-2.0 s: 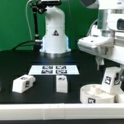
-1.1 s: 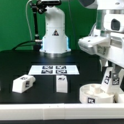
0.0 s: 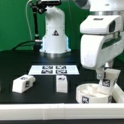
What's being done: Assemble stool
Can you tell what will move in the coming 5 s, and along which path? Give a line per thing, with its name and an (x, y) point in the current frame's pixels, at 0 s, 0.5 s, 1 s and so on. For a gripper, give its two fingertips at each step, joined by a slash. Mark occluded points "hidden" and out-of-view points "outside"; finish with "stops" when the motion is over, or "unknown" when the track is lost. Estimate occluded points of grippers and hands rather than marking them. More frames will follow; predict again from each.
white stool leg: (108, 82) (108, 82) (112, 83) (109, 83) (110, 82) (109, 82) stops
round white stool seat: (94, 94) (95, 94) (100, 96) stops
gripper: (102, 78)/(107, 74) (101, 78)/(110, 75) (104, 77)/(117, 76) (105, 76)/(118, 76) (108, 75)/(119, 77) (110, 75)/(120, 77) (108, 67)/outside (105, 69)/outside (105, 68)/outside (106, 69)/outside (109, 70)/(119, 64)

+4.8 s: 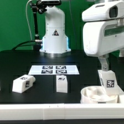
white stool leg: (109, 83) (109, 83) (109, 83) (109, 83) (109, 83) (108, 83) (110, 83) (111, 83) (112, 84) (114, 85) (114, 85)
gripper: (108, 70)/(121, 64) (112, 72)/(115, 66) (115, 75)/(109, 69) (113, 77)/(108, 70) (111, 75)/(109, 72) (108, 75)/(112, 72) (106, 74)/(116, 72) (107, 73)/(119, 72) (110, 72)/(122, 72) (112, 71)/(122, 72) (116, 70)/(123, 71)

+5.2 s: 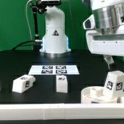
round white stool seat: (99, 97) (99, 97) (99, 97) (99, 97) (99, 97) (99, 97) (99, 97) (99, 97) (99, 97) (98, 97) (98, 94)
gripper: (116, 70)/(123, 71) (111, 68)/outside (109, 70)/outside (110, 69)/outside (113, 72)/outside (117, 73)/(118, 67) (121, 78)/(111, 72) (118, 79)/(110, 74) (117, 78)/(110, 75) (112, 78)/(111, 75) (109, 78)/(116, 75)

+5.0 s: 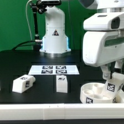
white stool leg: (113, 86) (111, 86) (110, 85) stops
gripper: (109, 78)/(116, 75) (106, 78)/(116, 76) (102, 66)/(120, 62) (90, 60)/(108, 57) (89, 60)/(108, 57) (68, 61)/(88, 59) (62, 62)/(85, 61) (57, 64)/(82, 64) (51, 70)/(74, 71) (48, 77)/(70, 78) (44, 75)/(65, 77)

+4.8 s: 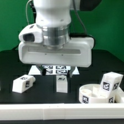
white stool leg: (62, 84) (62, 84) (62, 84) (62, 84) (62, 84) (63, 80) (67, 71) (70, 61) (71, 65) (72, 65) (74, 69)
gripper: (46, 75)/(68, 77) (43, 75)/(64, 77) (47, 77)/(67, 77) (53, 78)/(74, 78) (53, 84)/(73, 84) (57, 85)/(68, 85) (57, 83)/(67, 83) (64, 62)/(75, 62) (65, 66)/(76, 66) (65, 64)/(78, 64) (67, 67)/(80, 66)

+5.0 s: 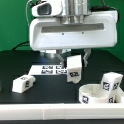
white stool leg: (74, 69) (82, 69) (90, 70) (91, 70) (92, 70) (89, 72) (88, 74) (89, 77) (88, 78) (88, 79) (88, 79)
gripper: (67, 67)/(80, 66) (70, 65)/(83, 64) (82, 65)/(95, 64) (83, 65)/(96, 65) (87, 64)/(98, 64) (85, 65)/(96, 66) (83, 68)/(94, 69) (84, 71)/(95, 71) (84, 73)/(94, 73) (83, 74)/(94, 75) (78, 71)/(98, 71)

